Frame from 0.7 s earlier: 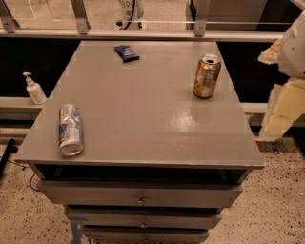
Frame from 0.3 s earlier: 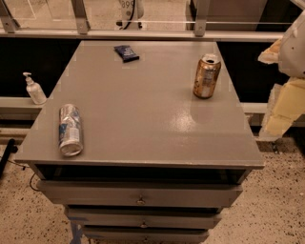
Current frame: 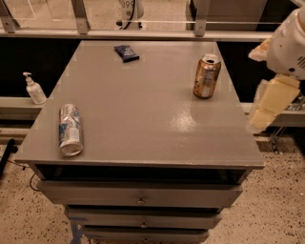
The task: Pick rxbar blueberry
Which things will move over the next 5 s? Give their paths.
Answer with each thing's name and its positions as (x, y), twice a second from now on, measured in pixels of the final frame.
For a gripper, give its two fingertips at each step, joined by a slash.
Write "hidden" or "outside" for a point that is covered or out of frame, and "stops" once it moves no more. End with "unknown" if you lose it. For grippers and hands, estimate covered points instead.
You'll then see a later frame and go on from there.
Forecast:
robot gripper: (250, 130)/(250, 56) (199, 104)/(209, 43) (155, 82)/(177, 33) (152, 81)/(176, 34) (142, 75)/(167, 34) (129, 67)/(153, 34) (119, 63)/(143, 35) (114, 63)/(137, 37) (115, 65)/(136, 40) (117, 65)/(137, 43) (118, 60)/(134, 44)

